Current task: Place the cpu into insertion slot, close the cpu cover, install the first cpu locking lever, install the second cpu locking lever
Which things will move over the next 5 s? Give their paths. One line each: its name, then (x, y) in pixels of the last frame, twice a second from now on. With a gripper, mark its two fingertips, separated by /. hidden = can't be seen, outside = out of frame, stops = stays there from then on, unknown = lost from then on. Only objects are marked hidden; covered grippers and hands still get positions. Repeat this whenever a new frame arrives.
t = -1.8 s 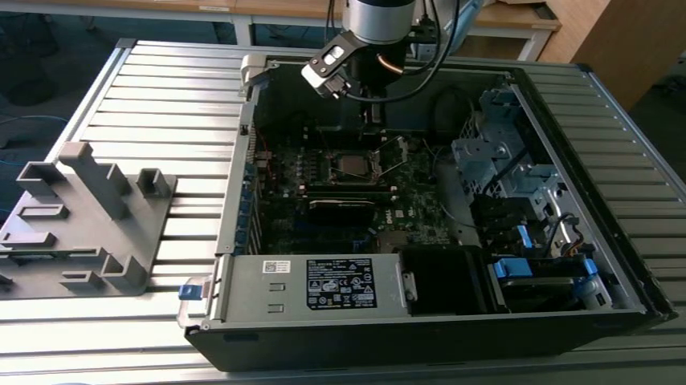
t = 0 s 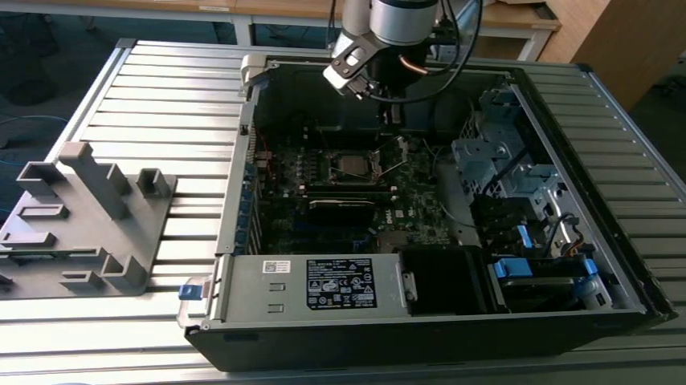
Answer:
gripper: (385, 142)/(385, 142) (392, 142)/(392, 142) (398, 142)/(398, 142) (405, 142)/(405, 142) (412, 142)/(412, 142) (417, 142)/(417, 142) (418, 142)/(418, 142) (418, 144)/(418, 144) stops

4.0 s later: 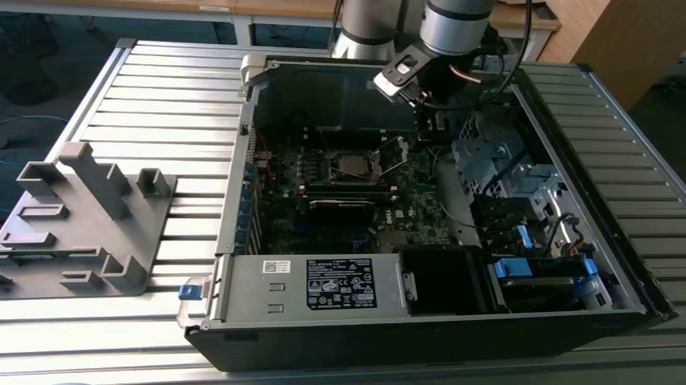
metal cpu socket cover: (389, 157) (389, 157) (389, 157) (389, 156) (384, 153) (374, 155) (355, 162) (351, 165) stops
gripper: (419, 146)/(419, 146) (418, 149)/(418, 149) (418, 149)/(418, 149) (414, 150)/(414, 149) (403, 150)/(403, 150) (393, 150)/(393, 150) (382, 150)/(382, 150) (382, 150)/(381, 150) (375, 151)/(375, 151) stops

